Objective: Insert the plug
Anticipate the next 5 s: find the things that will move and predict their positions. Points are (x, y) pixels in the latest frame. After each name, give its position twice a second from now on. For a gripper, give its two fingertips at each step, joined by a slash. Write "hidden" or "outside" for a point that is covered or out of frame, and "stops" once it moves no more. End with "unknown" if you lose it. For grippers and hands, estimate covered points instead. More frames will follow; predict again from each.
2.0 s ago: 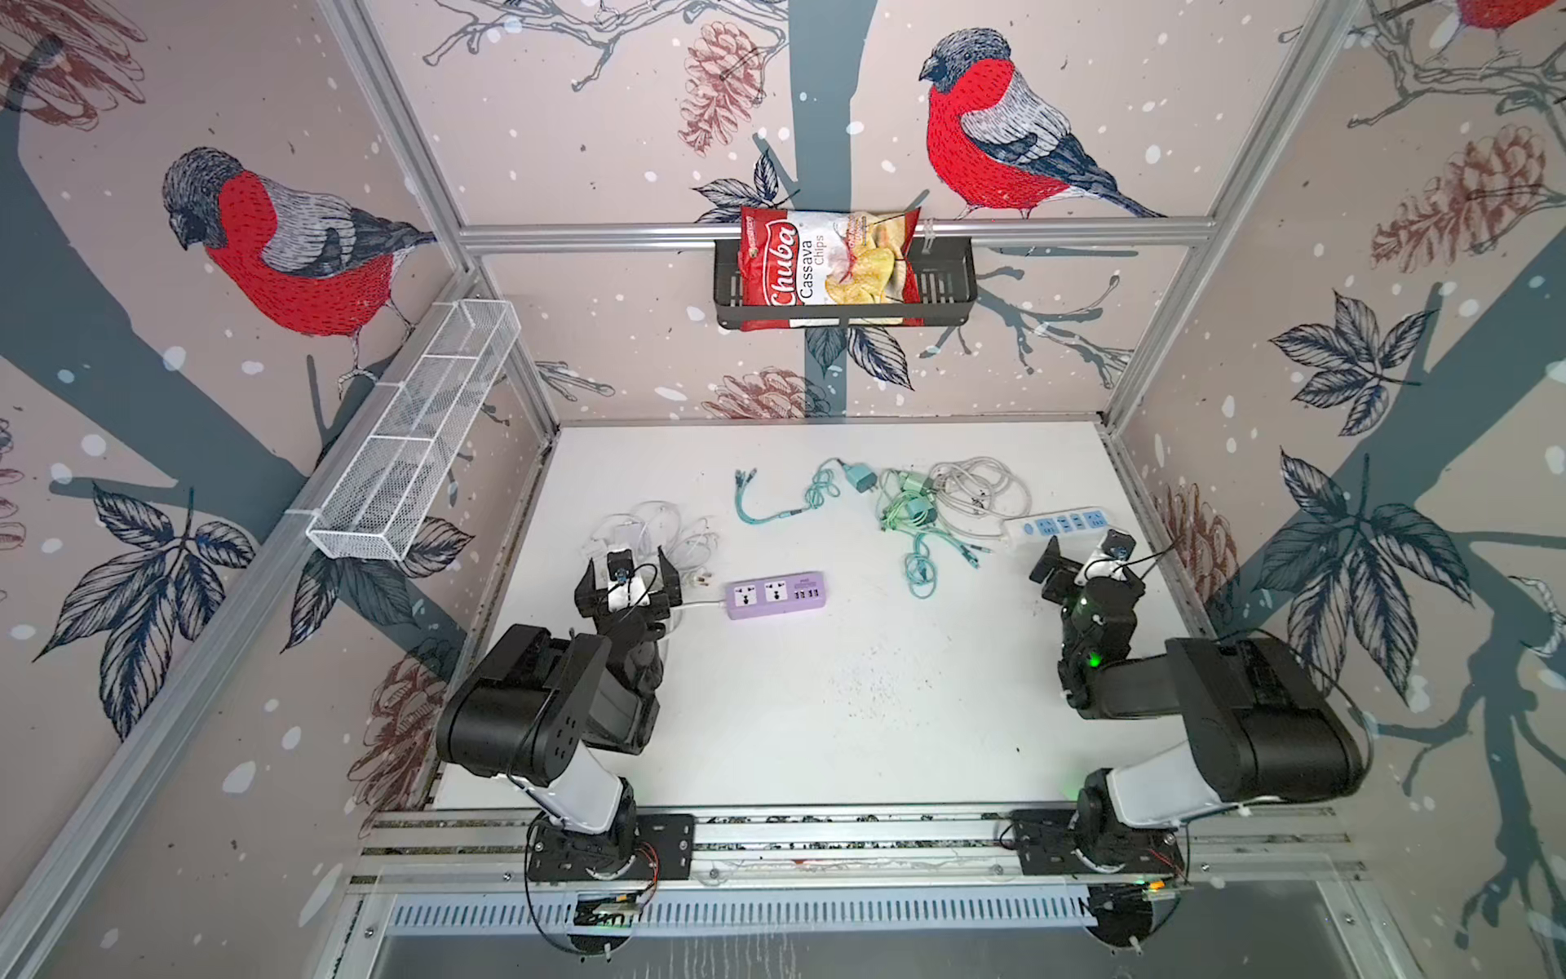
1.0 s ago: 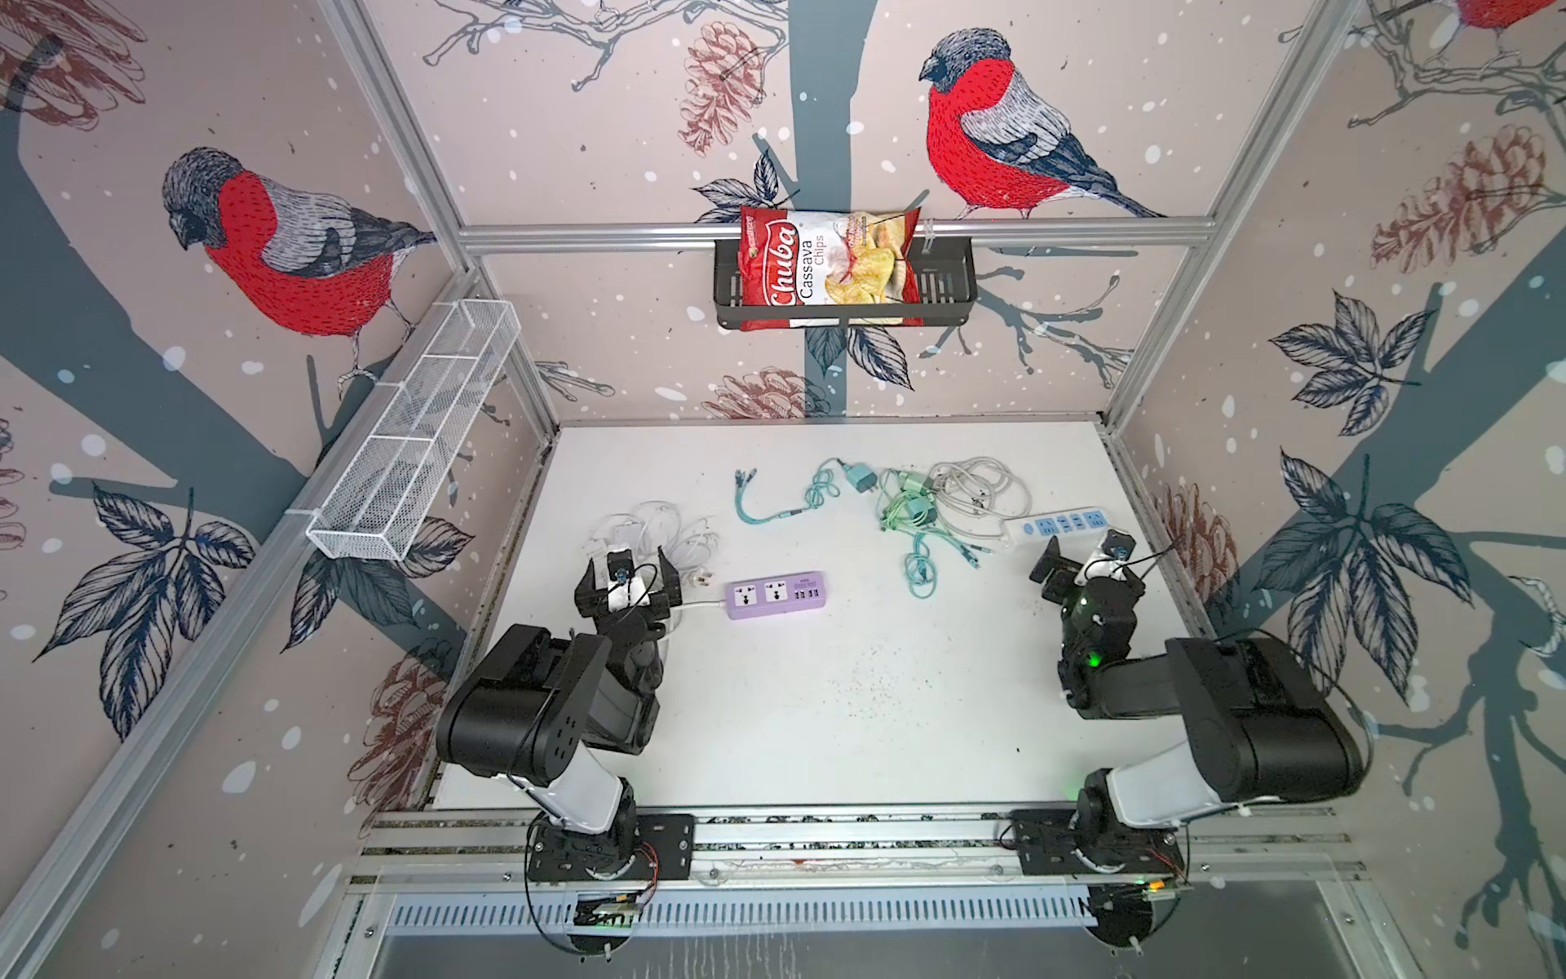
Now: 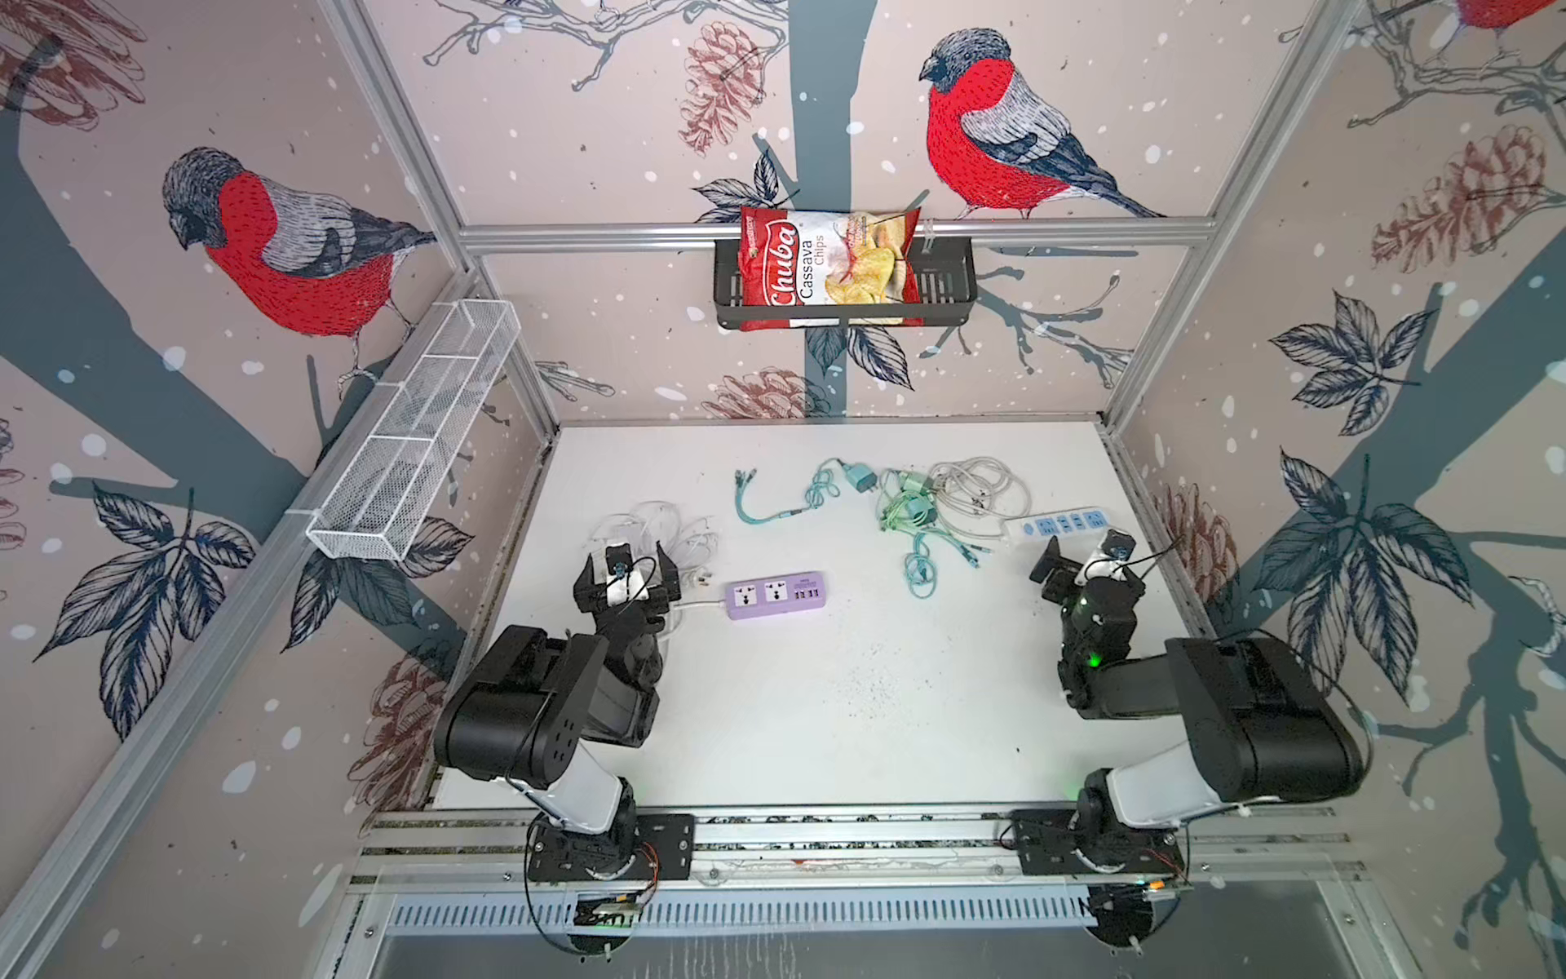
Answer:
robot's left gripper: (592, 558)/(655, 547) (592, 563)/(655, 552) (593, 529)/(659, 516) (611, 548)/(671, 526) (670, 569)/(726, 553) (678, 574)/(735, 560) (659, 566)/(716, 552) (612, 560)/(669, 541) (587, 555)/(642, 531) stops
robot's right gripper: (1054, 540)/(1115, 561) (1062, 536)/(1123, 560) (1063, 503)/(1125, 529) (990, 515)/(1048, 537) (928, 553)/(985, 566) (905, 560)/(962, 569) (907, 557)/(965, 566) (907, 561)/(965, 568) (905, 563)/(962, 568) (840, 572)/(895, 570) (755, 557)/(807, 552)

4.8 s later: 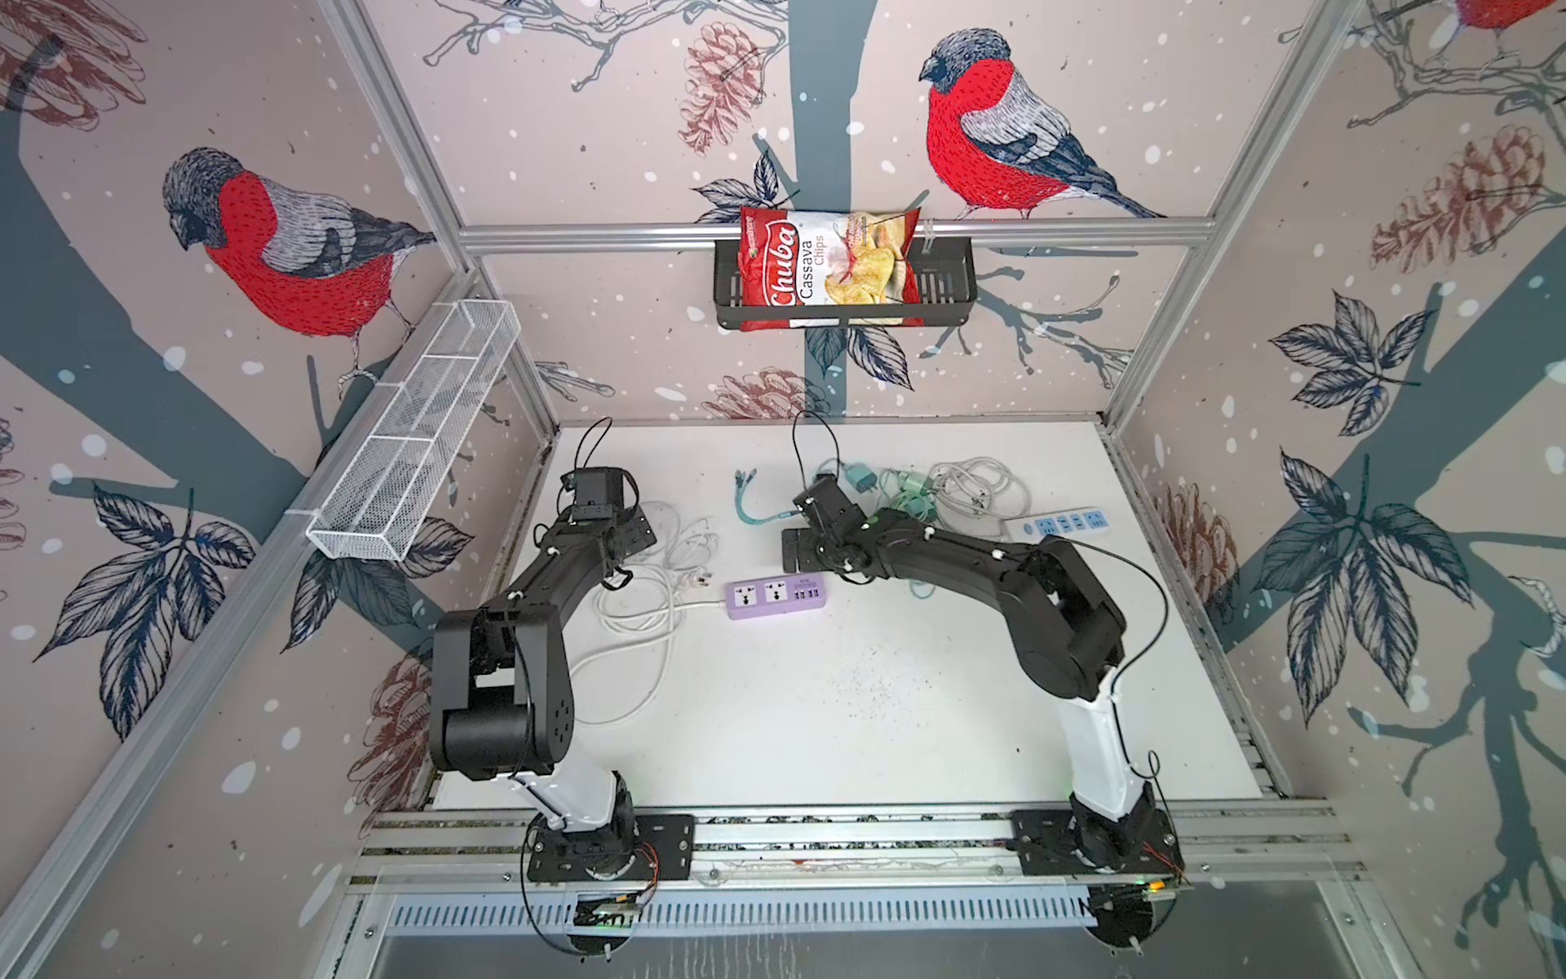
purple power strip: (776, 595) (776, 616) (774, 633) stops
white charger plug with cable: (670, 538) (674, 540) (675, 541) (675, 541) (675, 541) (675, 541) (680, 536) (726, 547) (744, 563) (757, 572) (798, 554)
robot's left gripper: (581, 555)/(633, 530) (592, 549)/(641, 526) (613, 546)/(657, 528) (609, 542)/(648, 527) (610, 550)/(649, 537) (618, 548)/(644, 540) (608, 506)/(636, 497) (671, 468)/(702, 467) (693, 518)/(722, 519) (718, 561)/(747, 563) (781, 464)/(806, 470)
robot's right gripper: (784, 551)/(837, 548) (745, 578)/(798, 569) (769, 612)/(823, 602) (781, 608)/(836, 598) (804, 596)/(860, 590) (814, 593)/(870, 587) (841, 569)/(899, 568) (910, 550)/(971, 557) (934, 560)/(996, 570) (922, 563)/(982, 572) (920, 561)/(979, 569)

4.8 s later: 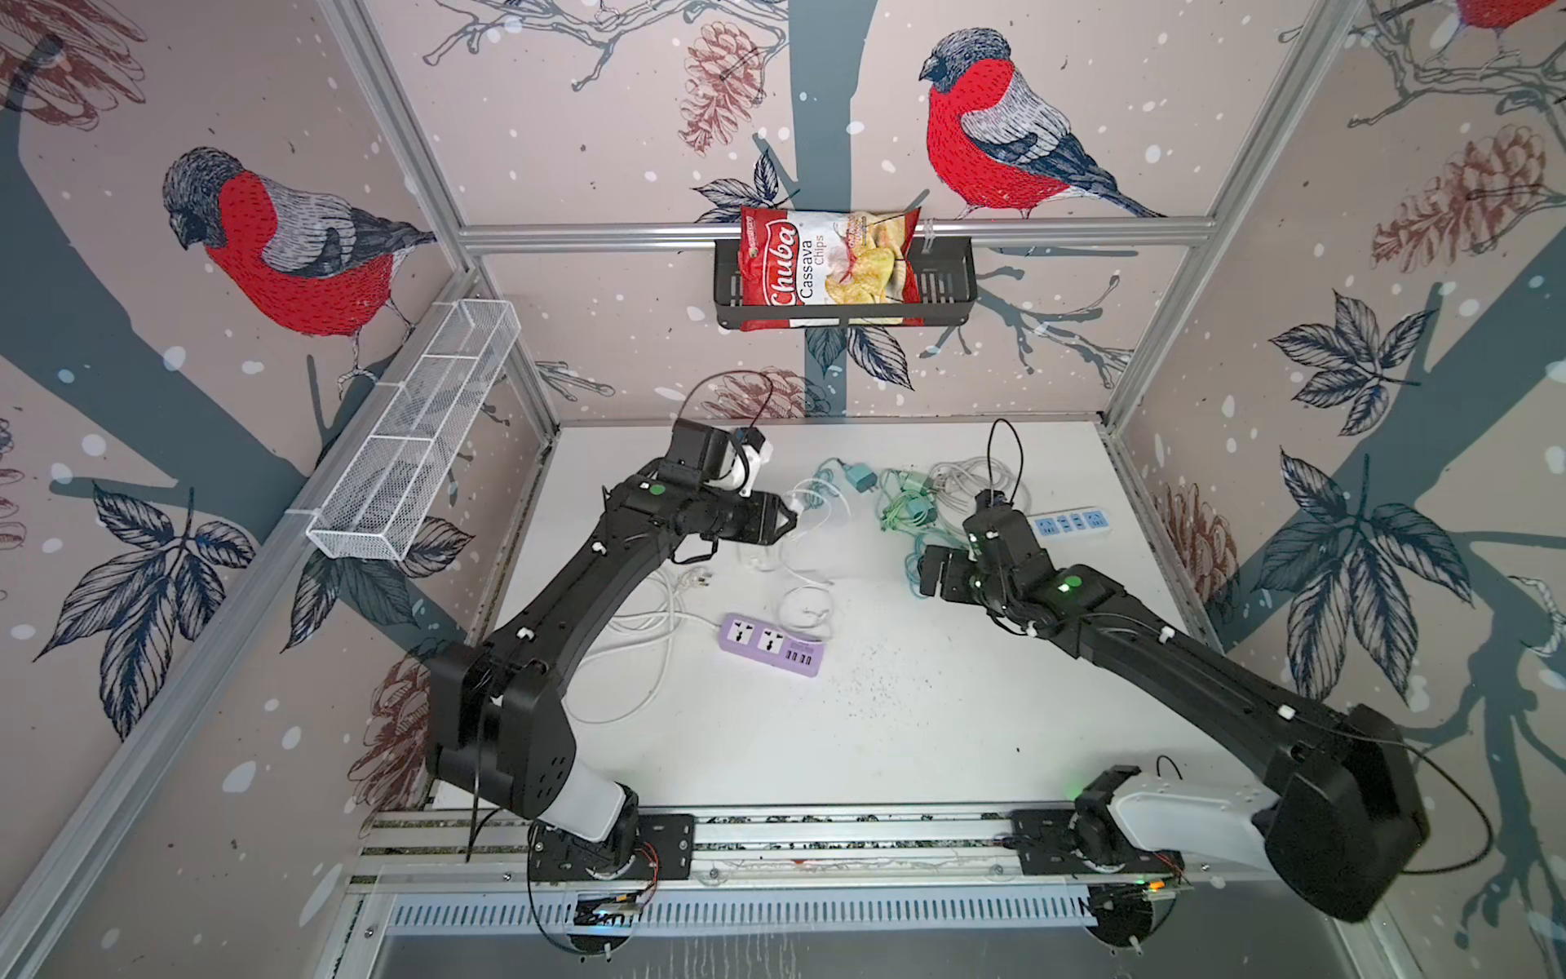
white charger plug with cable: (798, 563) (798, 541) (798, 519) (830, 577) (858, 625) (864, 629) (870, 634) (875, 636) (881, 636) (891, 636) (897, 637)
robot's left gripper: (768, 518)/(794, 521) (786, 448)/(810, 452) (776, 465)/(796, 469) (815, 538)/(836, 546) (867, 596)/(886, 611) (882, 604)/(900, 621) stops
robot's right gripper: (920, 563)/(980, 571) (919, 560)/(979, 567) (913, 560)/(972, 566) (904, 555)/(957, 560) (921, 571)/(960, 578) (918, 602)/(947, 613) (904, 605)/(927, 617) (901, 604)/(919, 615) (896, 603)/(911, 612) stops

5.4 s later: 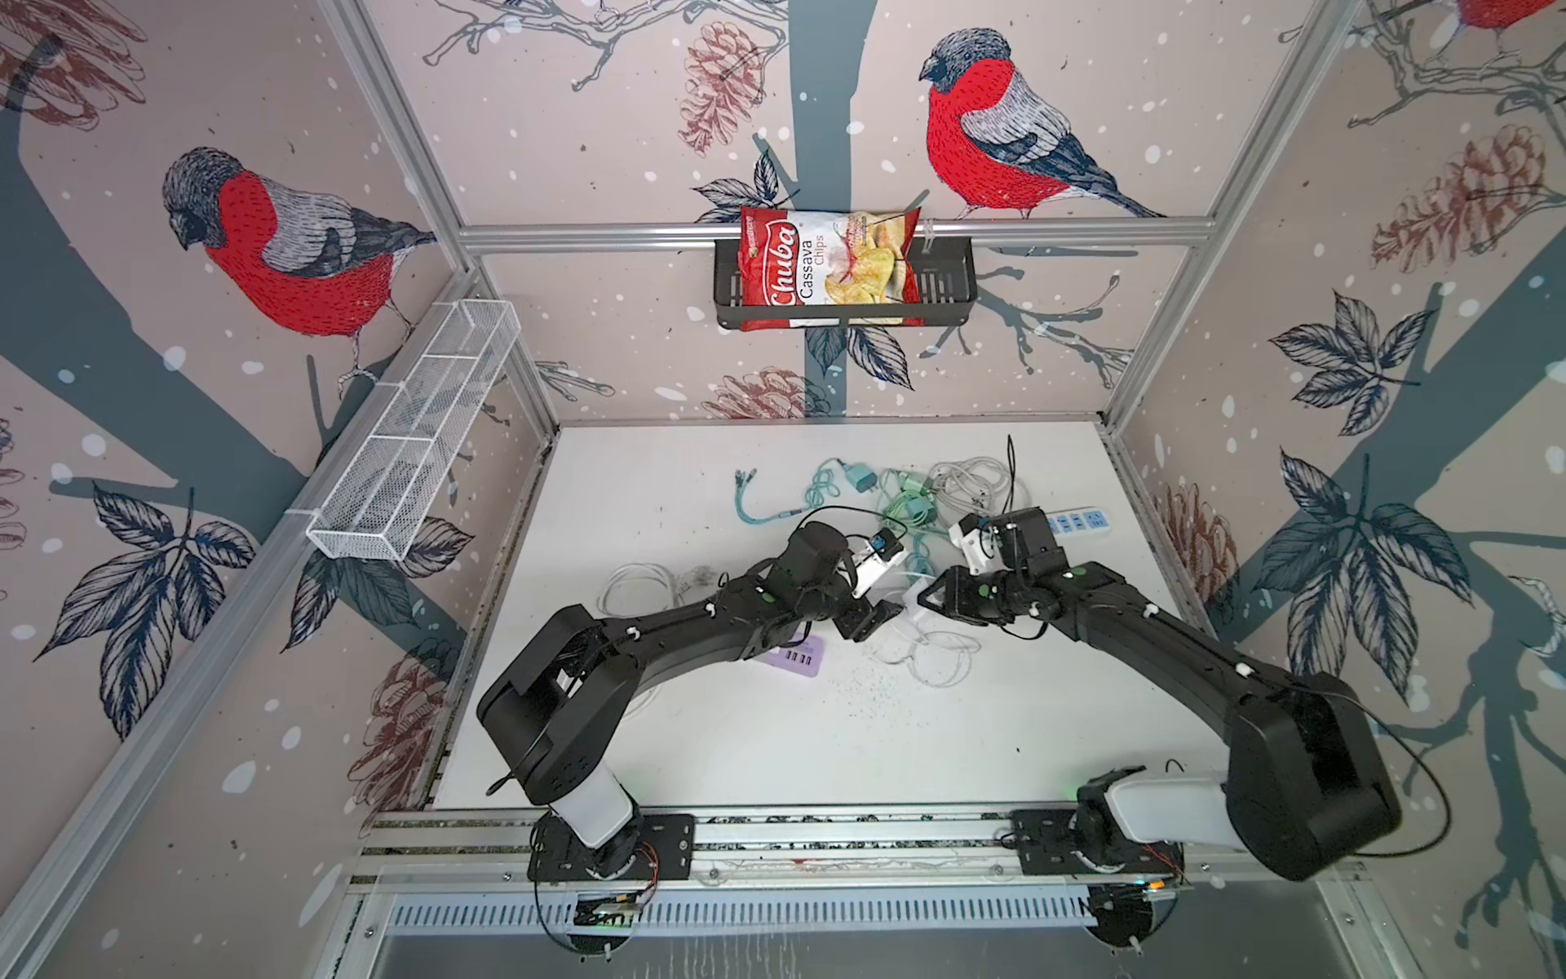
white charger plug with cable: (900, 639) (915, 631) (919, 634) (915, 629) (805, 578) (800, 570) stops
robot's left gripper: (876, 574)/(900, 609) (868, 574)/(891, 607) (903, 581)/(915, 605) (924, 590)/(924, 591) (846, 533)/(847, 534) (765, 497)/(766, 498) (735, 493)/(737, 494) (717, 496)/(718, 496) (717, 501)/(718, 501) (707, 505)/(708, 505) (687, 507)/(709, 503)
robot's right gripper: (920, 600)/(933, 603) (939, 613)/(954, 616) (931, 612)/(945, 615) (928, 612)/(943, 614) (957, 607)/(973, 611) (1005, 597)/(1021, 604) (1050, 594)/(1066, 603) (1067, 599)/(1083, 610) (1090, 591)/(1105, 603) (1095, 588)/(1111, 600) (1050, 568)/(1066, 577)

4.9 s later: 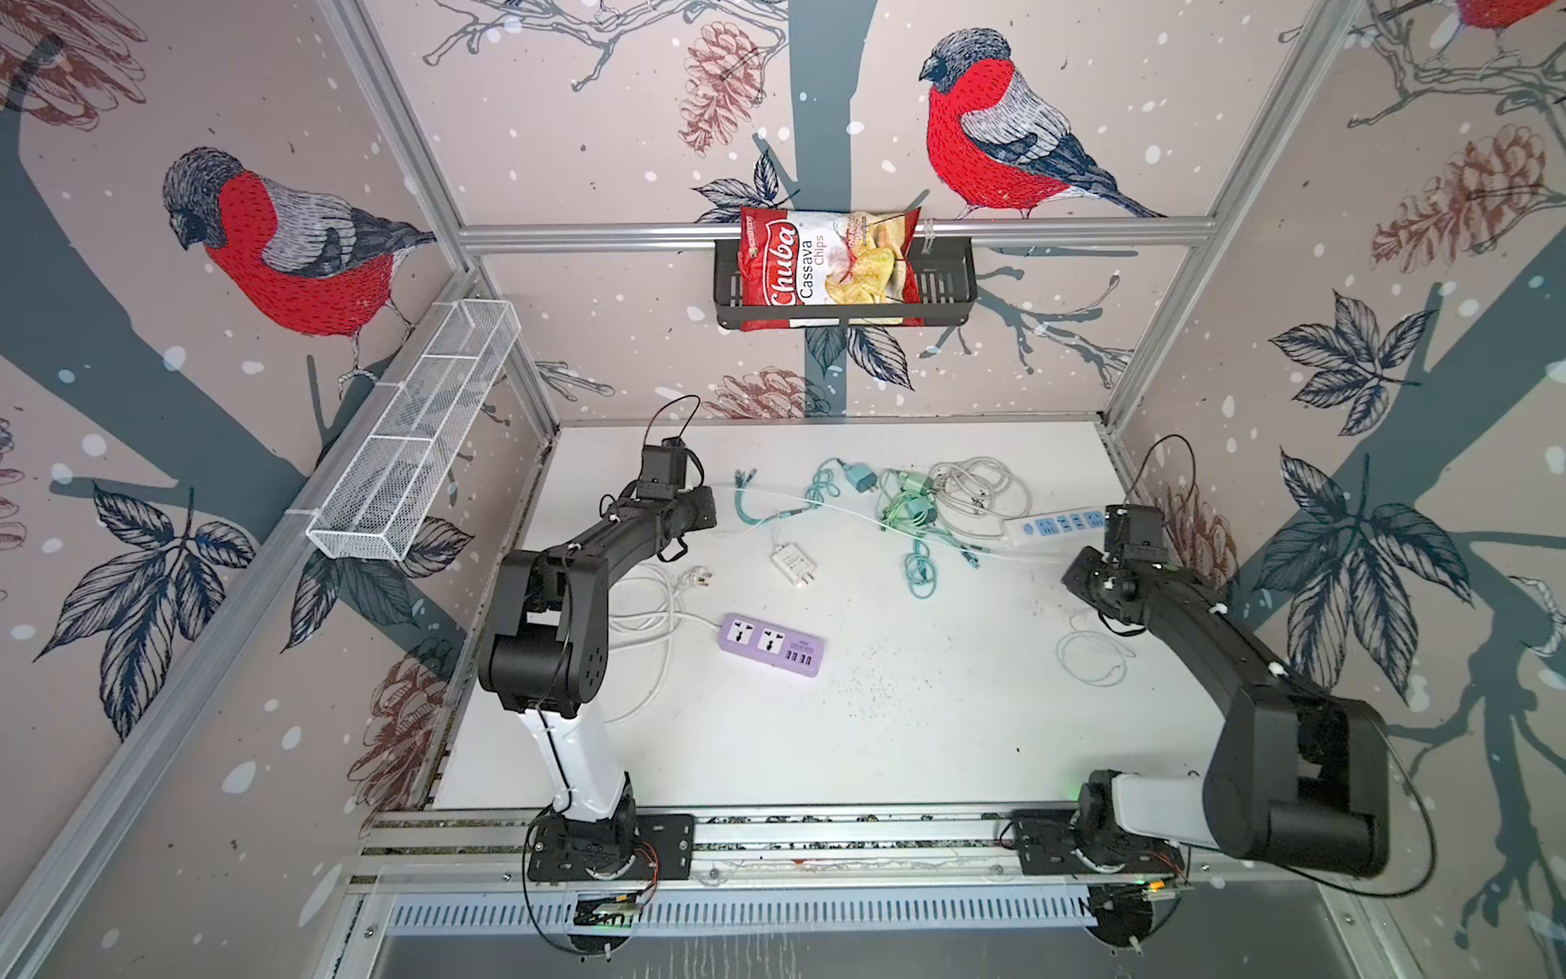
purple power strip: (771, 644) (771, 644) (771, 644) (771, 644) (771, 644) (784, 648) (843, 674) (852, 680) (850, 680) (847, 680) hidden
robot's left gripper: (696, 506)/(703, 505) (711, 488)/(741, 486) (696, 490)/(732, 487) (674, 578)/(709, 567) (700, 602)/(732, 592) (718, 621)/(749, 612) (790, 649)/(820, 645) (781, 632)/(813, 629) (761, 634)/(795, 630) (738, 618)/(774, 613) (734, 613)/(769, 606)
robot's right gripper: (1078, 578)/(1094, 589) (960, 561)/(975, 565) (909, 561)/(924, 562) (854, 597)/(870, 597) (837, 620)/(854, 619) (854, 613)/(871, 614) (899, 618)/(916, 619) (876, 639)/(894, 641) (854, 655)/(874, 659) stops

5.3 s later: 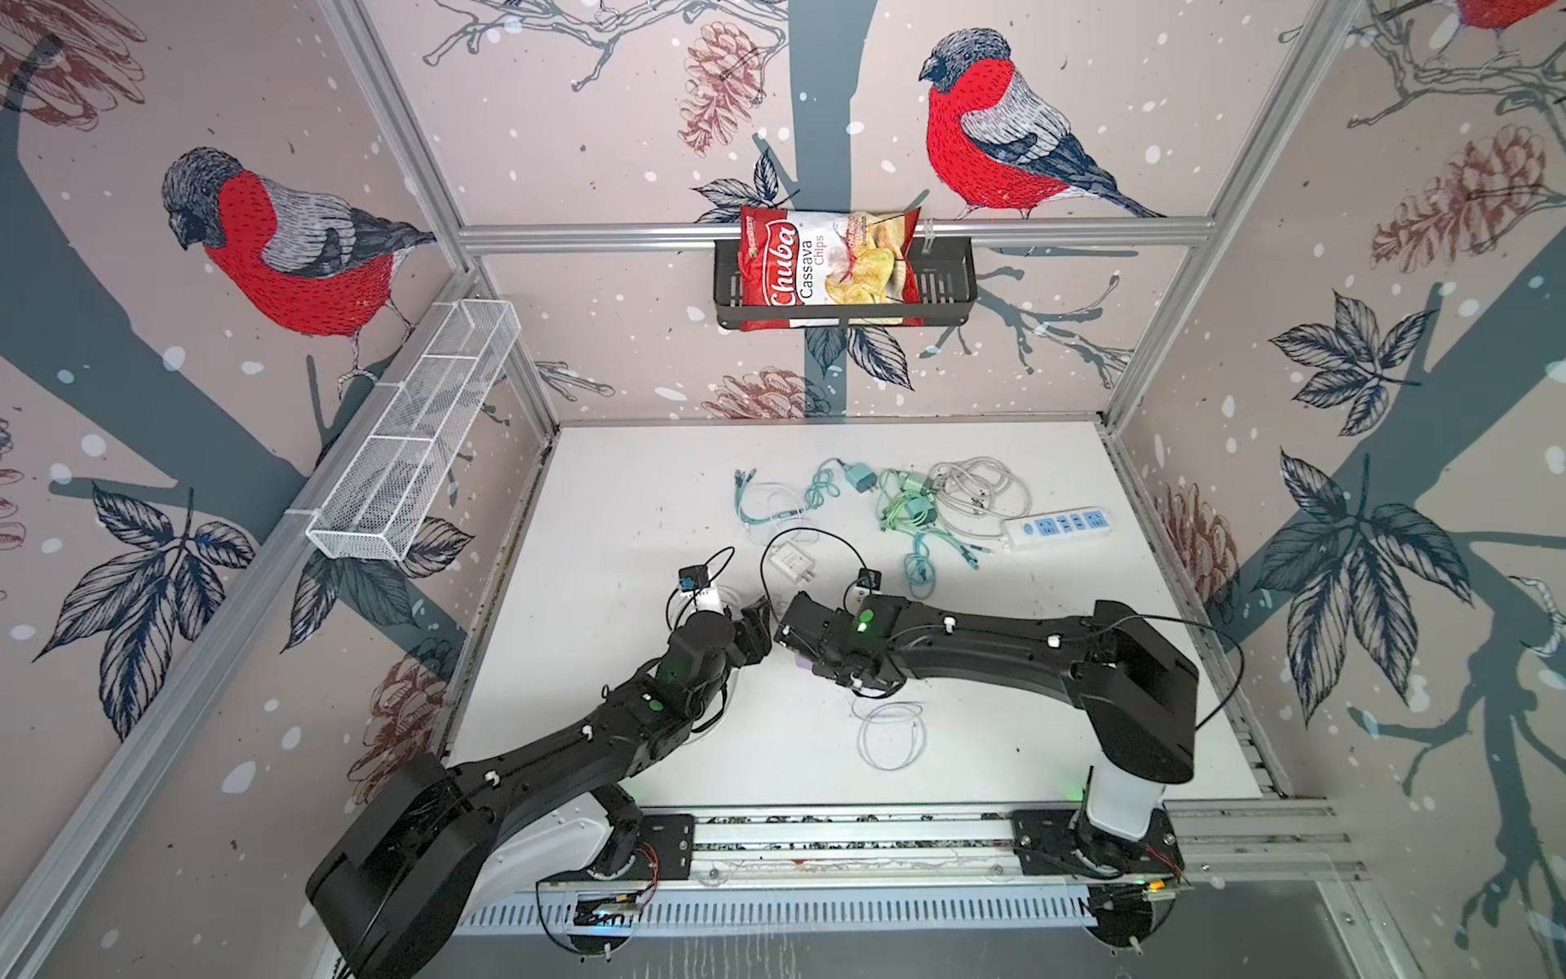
white charger plug with cable: (793, 563) (808, 563) (822, 563) (837, 565) stops
robot's left gripper: (730, 610)/(766, 603) (715, 603)/(754, 595) (722, 570)/(763, 561) (759, 549)/(799, 541) (774, 548)/(813, 539) (777, 553)/(814, 542) (767, 527)/(801, 522) (733, 555)/(772, 544) (771, 555)/(807, 545) (785, 557)/(818, 545) (783, 561)/(816, 553)
robot's right gripper: (844, 656)/(862, 660) (848, 620)/(865, 619) (838, 603)/(859, 598) (843, 607)/(881, 600) (872, 602)/(911, 598) (911, 583)/(950, 584) stops

